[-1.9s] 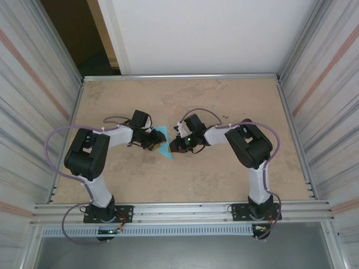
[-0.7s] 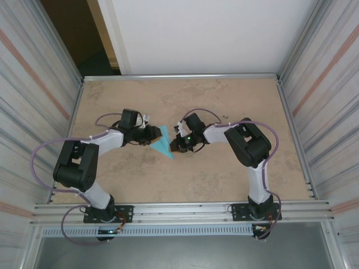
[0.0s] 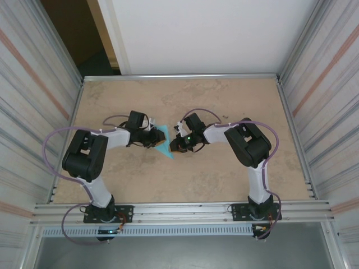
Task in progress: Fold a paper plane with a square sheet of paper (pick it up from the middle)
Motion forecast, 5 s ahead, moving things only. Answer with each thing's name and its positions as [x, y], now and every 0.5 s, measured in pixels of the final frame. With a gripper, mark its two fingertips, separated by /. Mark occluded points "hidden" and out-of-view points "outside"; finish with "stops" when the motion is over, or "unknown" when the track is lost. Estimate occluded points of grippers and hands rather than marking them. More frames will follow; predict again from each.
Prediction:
robot's left gripper: [164, 141]/[166, 139] [166, 140]/[168, 139] [162, 140]/[164, 139] [160, 143]/[162, 142] [160, 143]/[161, 143] [160, 143]/[161, 143] [160, 143]/[161, 142] [165, 134]/[166, 133] [171, 135]/[172, 135] [171, 138]/[172, 137] [170, 139]/[171, 138]

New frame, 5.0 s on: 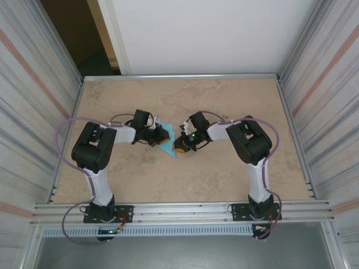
robot's right gripper: [172, 150]/[173, 150] [172, 150]/[173, 150] [172, 150]/[173, 150] [172, 150]/[173, 150] [173, 150]/[173, 150] [173, 150]/[173, 150] [173, 150]/[173, 151] [173, 150]/[173, 151] [172, 150]/[173, 151] [174, 153]/[175, 153] [179, 147]/[181, 148]

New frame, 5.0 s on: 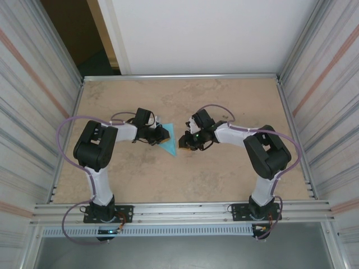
robot's right gripper: [179, 147]/[181, 148] [174, 144]/[177, 145] [175, 147]/[177, 147] [173, 141]/[175, 141] [170, 150]/[170, 150] [169, 151]/[170, 151] [169, 152]/[170, 152] [174, 157]/[175, 157] [177, 147]/[178, 147] [170, 151]/[171, 151] [172, 152]/[173, 152]

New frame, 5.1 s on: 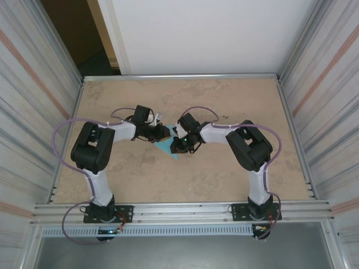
light blue folded paper: [167, 140] [167, 141] [169, 141] [170, 142] [171, 143] [170, 141] [169, 139] [168, 128] [167, 118] [165, 110] [160, 112]
robot's left gripper: [169, 137]/[171, 136] [170, 138]/[171, 137] [157, 122]/[159, 121] [166, 124]/[168, 123] [170, 136]/[171, 135] [162, 133]/[165, 131] [155, 133]/[158, 131] [162, 125]/[166, 119] [168, 117]/[169, 114] [168, 114]/[169, 113] [167, 117]/[167, 117]
robot's right gripper: [172, 152]/[173, 152] [173, 153]/[174, 153] [177, 154]/[178, 154] [177, 155]/[178, 155] [178, 139]/[183, 139] [175, 142]/[179, 143] [173, 138]/[173, 138] [171, 113]/[171, 113] [170, 108]/[170, 108] [171, 107]/[171, 107] [176, 107]/[177, 110]

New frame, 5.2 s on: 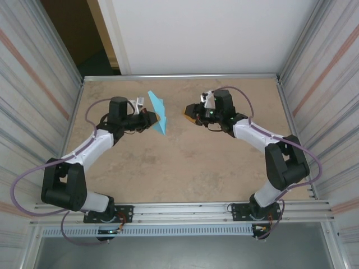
light blue folded paper: [158, 113] [146, 126] [144, 127] [157, 127] [160, 129] [159, 131] [166, 134] [178, 140] [183, 143] stops
robot's left gripper: [160, 119]/[160, 119] [152, 125]/[152, 125] [149, 134]/[149, 134] [157, 138]/[159, 140] [175, 145]/[181, 148] [153, 135]/[160, 133] [156, 136]/[162, 133] [179, 148]/[184, 146] [180, 146]/[182, 145] [172, 150]/[173, 149] [170, 153]/[171, 152]
robot's right gripper: [182, 113]/[185, 116] [198, 128]/[203, 131] [210, 131]/[216, 134] [211, 132]/[217, 135] [211, 131]/[217, 134] [206, 132]/[212, 135] [203, 133]/[209, 136] [194, 134]/[200, 137] [185, 141]/[188, 142] [184, 141]/[186, 142] [184, 137]/[189, 139]

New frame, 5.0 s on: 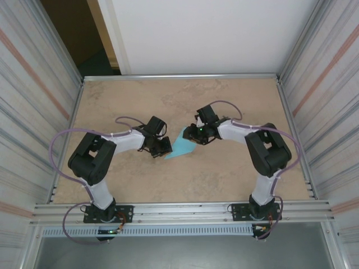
light blue folded paper: [183, 143] [183, 142] [183, 142] [182, 141] [182, 141] [185, 139] [191, 136] [193, 135] [194, 135] [197, 137] [200, 139]
robot's left gripper: [170, 153]/[171, 152] [170, 153]/[171, 152] [170, 153]/[171, 152] [170, 153]/[171, 152] [171, 153]/[171, 152] [168, 146]/[175, 144] [181, 144]/[188, 150] [190, 143]/[193, 148] [188, 145]/[190, 148] stops
robot's right gripper: [184, 137]/[190, 139] [192, 142]/[198, 147] [188, 144]/[193, 149] [185, 143]/[188, 146] [184, 144]/[186, 145] [187, 144]/[187, 144] [194, 137]/[194, 137] [195, 137]/[195, 137] [195, 137]/[195, 137] [195, 137]/[195, 137] [194, 132]/[200, 140]

